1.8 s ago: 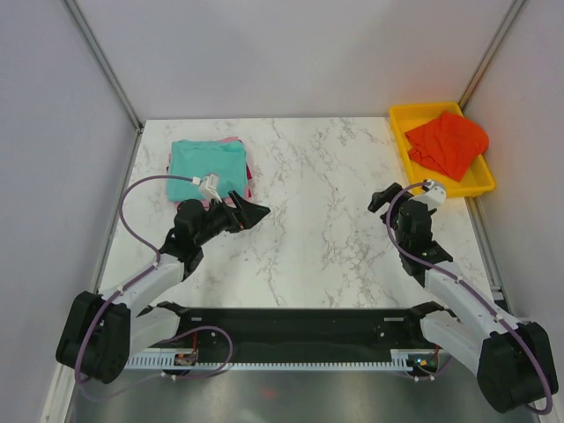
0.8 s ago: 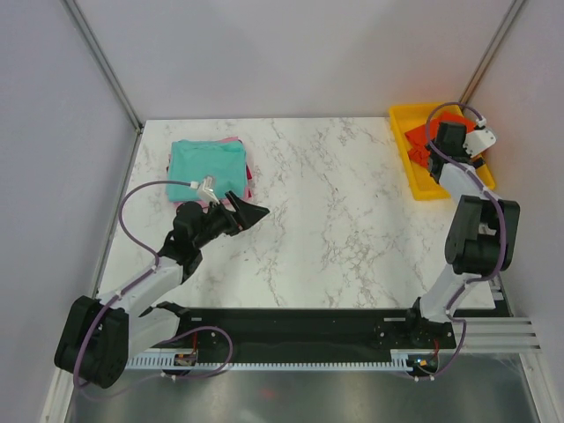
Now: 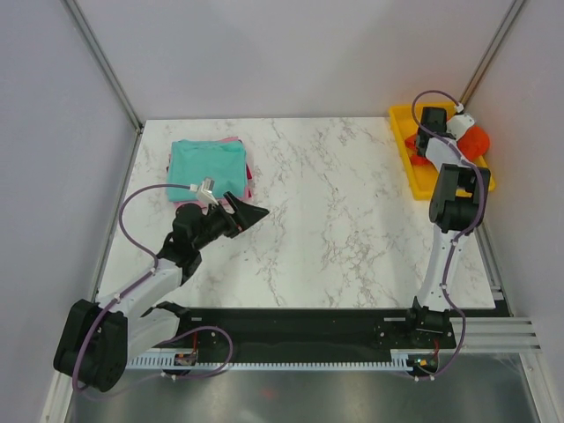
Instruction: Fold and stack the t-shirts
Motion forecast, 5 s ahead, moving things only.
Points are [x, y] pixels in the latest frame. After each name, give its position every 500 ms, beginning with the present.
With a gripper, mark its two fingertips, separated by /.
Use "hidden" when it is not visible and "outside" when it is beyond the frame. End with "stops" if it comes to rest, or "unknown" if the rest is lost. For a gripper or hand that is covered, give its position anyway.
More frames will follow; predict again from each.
orange t-shirt: [448, 144] [404, 97] [350, 214] [347, 218] [346, 220] [346, 220] [347, 220] [349, 219] stops
folded teal t-shirt: [207, 169] [207, 169] [207, 169] [207, 169] [193, 168] [162, 164] stops
folded pink t-shirt: [211, 174] [211, 174] [211, 174] [211, 174] [197, 173] [167, 171] stops
folded dark red t-shirt: [211, 172] [211, 172] [211, 172] [211, 172] [201, 172] [177, 171] stops
robot's left gripper: [255, 218]/[267, 211] [253, 216]/[267, 209] [253, 212]/[270, 207] [271, 184]/[290, 177] [239, 188]/[253, 179] [260, 192]/[279, 184] [296, 218]/[313, 215] [310, 224]/[328, 224] [312, 215]/[331, 217] [311, 216]/[329, 217] [300, 221]/[323, 221]
robot's right gripper: [442, 153]/[442, 153] [419, 81]/[419, 81] [351, 194]/[374, 201] [353, 197]/[374, 203] [355, 195]/[376, 202] [347, 208]/[369, 214] [358, 214]/[358, 214] [365, 204]/[365, 204] [372, 198]/[372, 198] [376, 199]/[376, 199] [379, 199]/[379, 199]

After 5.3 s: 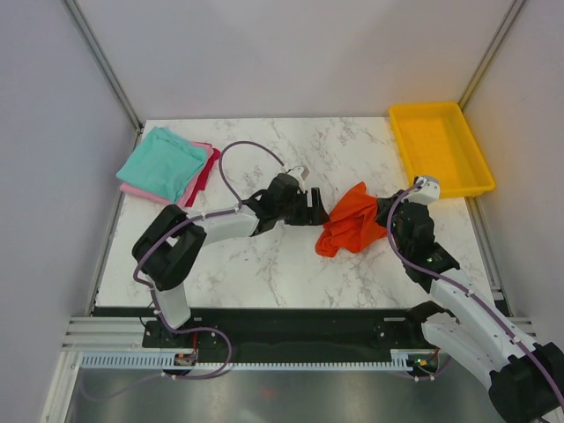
orange t-shirt: [353, 221] [353, 221] [343, 217] [318, 218] [303, 242] [295, 249] [294, 247] [289, 240] [297, 221] [295, 218] [292, 215]
robot's left gripper: [309, 219]/[329, 219] [318, 219]/[334, 219] [310, 202]/[310, 202] [272, 175]/[272, 175] [260, 180]/[260, 180] [224, 191]/[224, 191] [224, 187]/[224, 187] [228, 186]/[228, 186] [225, 184]/[225, 184] [197, 182]/[197, 182] [195, 138]/[222, 122]
robot's right gripper: [379, 199]/[379, 199] [379, 199]/[379, 199] [376, 199]/[376, 199] [381, 187]/[381, 187] [320, 184]/[337, 184] [308, 232]/[328, 226] [313, 292]/[330, 281] [327, 266]/[327, 266] [356, 198]/[356, 198] [377, 190]/[377, 190] [352, 124]/[384, 132]

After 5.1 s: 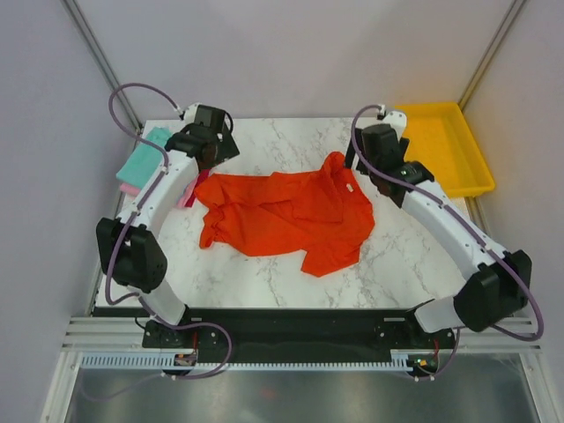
robot's left gripper: [201, 166]/[228, 153] [213, 210]/[237, 196] [222, 215]/[244, 202] [220, 201]/[241, 186] [220, 202]/[242, 188] [222, 210]/[243, 197] [224, 207]/[243, 195] [224, 207]/[243, 195] [224, 205]/[241, 195] [223, 205]/[239, 195] [221, 204]/[228, 199]
robot's right gripper: [353, 155]/[382, 161] [343, 204]/[362, 208] [333, 194]/[345, 197] [333, 196]/[344, 200] [343, 203]/[346, 204] [362, 200]/[369, 204] [353, 212]/[363, 216] [352, 220]/[360, 223] [353, 221]/[353, 221] [360, 212]/[360, 212] [363, 212]/[363, 212]

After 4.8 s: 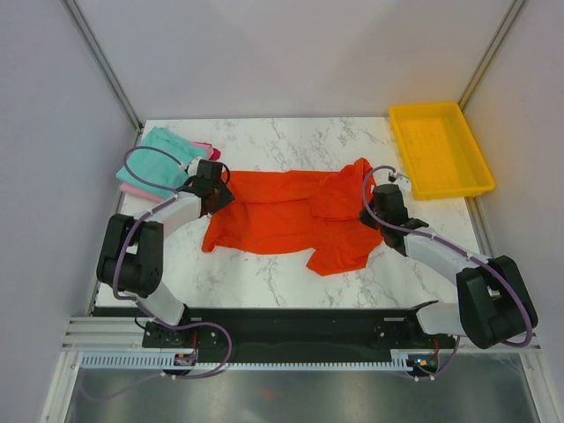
orange t-shirt: [299, 213] [299, 213] [301, 212] [304, 211] [303, 206] [301, 201] [299, 197] [299, 197] [298, 196] [297, 189] [297, 189]
robot's left gripper: [221, 204]/[231, 198] [225, 201]/[225, 201] [223, 185]/[223, 185] [223, 174]/[223, 174] [227, 128]/[234, 110] [222, 150]/[232, 126] [218, 216]/[232, 194] [218, 226]/[236, 209] [220, 220]/[239, 204] [217, 217]/[236, 201] [216, 215]/[235, 201]
robot's right gripper: [362, 212]/[362, 212] [367, 209]/[367, 209] [381, 191]/[381, 191] [380, 150]/[380, 150] [375, 86]/[386, 99] [370, 128]/[381, 139] [380, 199]/[392, 205] [383, 227]/[394, 233] [388, 214]/[388, 214] [365, 183]/[383, 192] [374, 219]/[387, 225]

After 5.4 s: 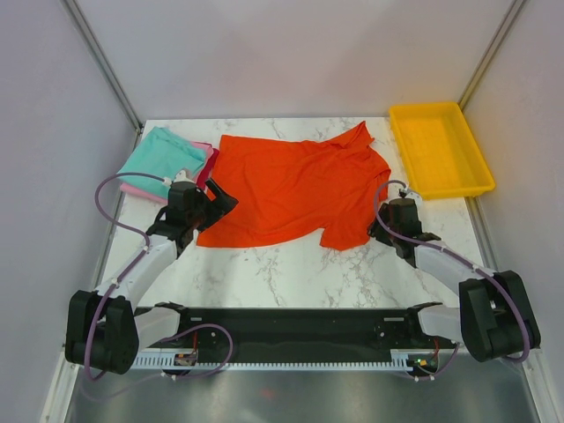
robot's left gripper: [216, 215]/[235, 201] [216, 215]/[235, 201] [216, 215]/[235, 201] [216, 217]/[236, 202] [223, 217]/[242, 203] [224, 216]/[243, 203] [224, 216]/[243, 203] [224, 217]/[243, 203] [223, 217]/[242, 204] [211, 219]/[230, 204] [199, 240]/[214, 224]
robot's right gripper: [369, 228]/[380, 233] [362, 233]/[370, 236] [370, 225]/[370, 225] [351, 203]/[367, 209] [371, 229]/[383, 234] [380, 239]/[386, 242] [377, 249]/[381, 252] [374, 251]/[383, 256] [376, 252]/[376, 252] [370, 219]/[370, 219] [372, 218]/[372, 218]

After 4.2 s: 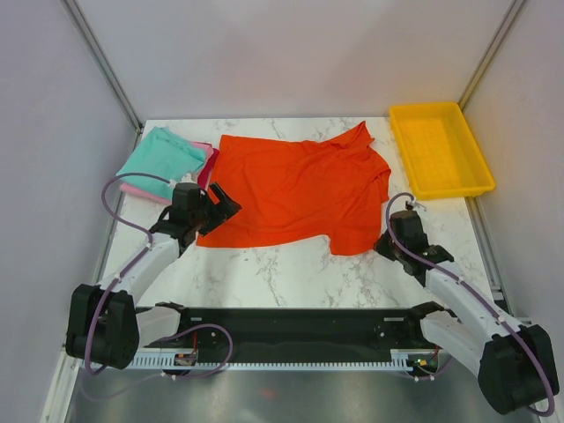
robot's left gripper: [219, 221]/[239, 206] [207, 225]/[224, 210] [191, 248]/[204, 231] [192, 244]/[197, 238] [194, 245]/[202, 234] [201, 241]/[201, 241] [195, 231]/[195, 231] [195, 238]/[195, 238] [199, 245]/[199, 245] [199, 214]/[199, 214] [206, 200]/[206, 200]
robot's right gripper: [376, 244]/[376, 244] [369, 217]/[369, 217] [373, 218]/[373, 218] [375, 217]/[375, 217] [377, 216]/[377, 216] [378, 216]/[378, 216] [392, 234]/[392, 234] [398, 240]/[398, 240] [402, 224]/[402, 224] [389, 196]/[389, 196] [385, 168]/[385, 168]

